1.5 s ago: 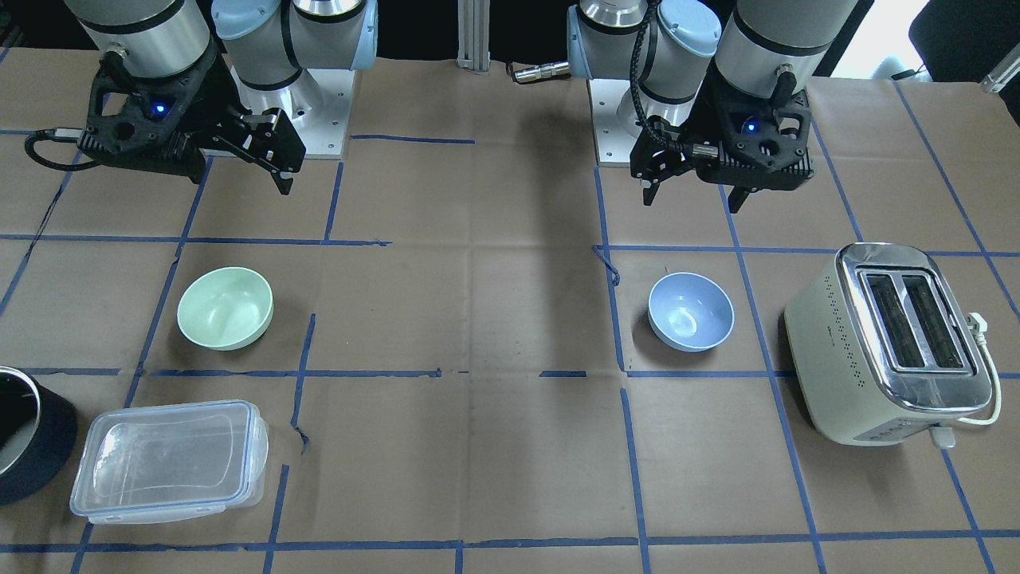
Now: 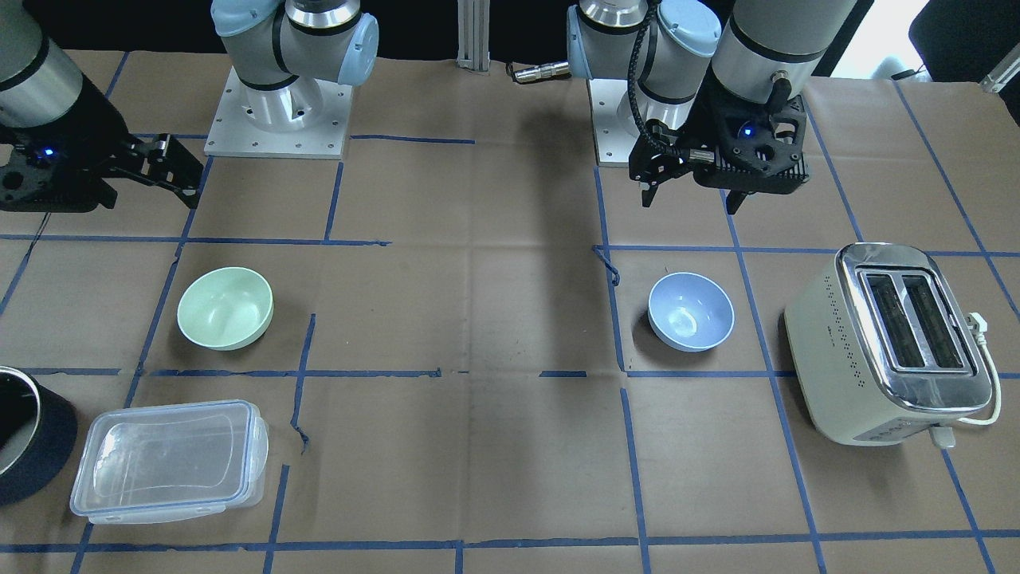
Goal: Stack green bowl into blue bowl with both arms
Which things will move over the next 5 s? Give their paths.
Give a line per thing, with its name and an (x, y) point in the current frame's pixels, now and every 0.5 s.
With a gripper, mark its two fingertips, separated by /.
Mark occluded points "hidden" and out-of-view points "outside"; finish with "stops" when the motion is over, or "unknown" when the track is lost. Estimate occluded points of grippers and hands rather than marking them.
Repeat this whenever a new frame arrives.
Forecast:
green bowl: (225, 308) (225, 308) (225, 308) (225, 308) (225, 308) (215, 300) (205, 292) (198, 279) (197, 263) (195, 247) (254, 258)
blue bowl: (690, 311) (690, 311) (690, 311) (690, 311) (690, 311) (633, 323) (568, 337) (522, 346) (498, 350) (474, 353) (467, 354)
robot's left gripper: (724, 210)/(647, 203) (704, 234)/(635, 226) (686, 277)/(629, 271) (672, 301)/(622, 297) (654, 310)/(639, 309) (646, 316)/(643, 316) (551, 322)/(549, 322) (459, 334)/(457, 333) (436, 333)/(433, 332) (459, 329)/(424, 321) (568, 260)/(497, 245)
robot's right gripper: (189, 204)/(113, 203) (172, 233)/(102, 232) (198, 265)/(133, 264) (213, 298)/(152, 300) (221, 301)/(163, 304) (210, 298)/(180, 299) (180, 299)/(176, 299) (151, 277)/(148, 277) (152, 250)/(149, 250) (150, 243)/(146, 243) (173, 249)/(169, 249)

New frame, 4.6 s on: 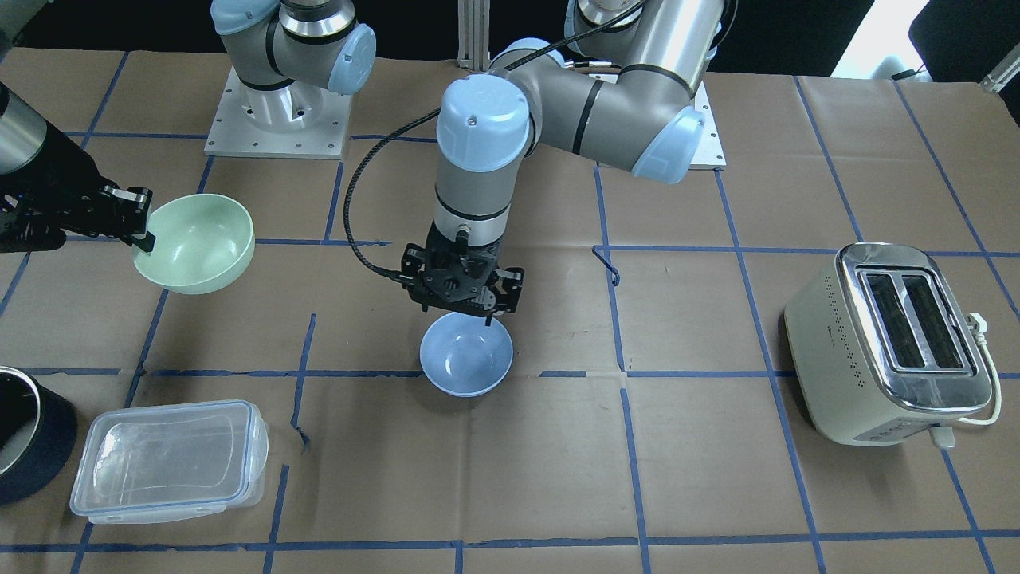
green bowl: (194, 242) (278, 265) (361, 287) (461, 291) (470, 306) (470, 322) (470, 336) (467, 344) stops
robot's left gripper: (482, 319)/(432, 307) (605, 234)/(533, 220) (695, 199)/(621, 191) (711, 195)/(636, 189) stops
robot's right gripper: (151, 244)/(147, 244) (195, 255)/(192, 255) (325, 284)/(321, 284) (419, 287)/(416, 286) (433, 301)/(429, 300) (432, 322)/(429, 322) (429, 329)/(426, 328) (427, 340)/(421, 339) (436, 338)/(392, 331) (393, 291)/(327, 282) (320, 223)/(247, 214)

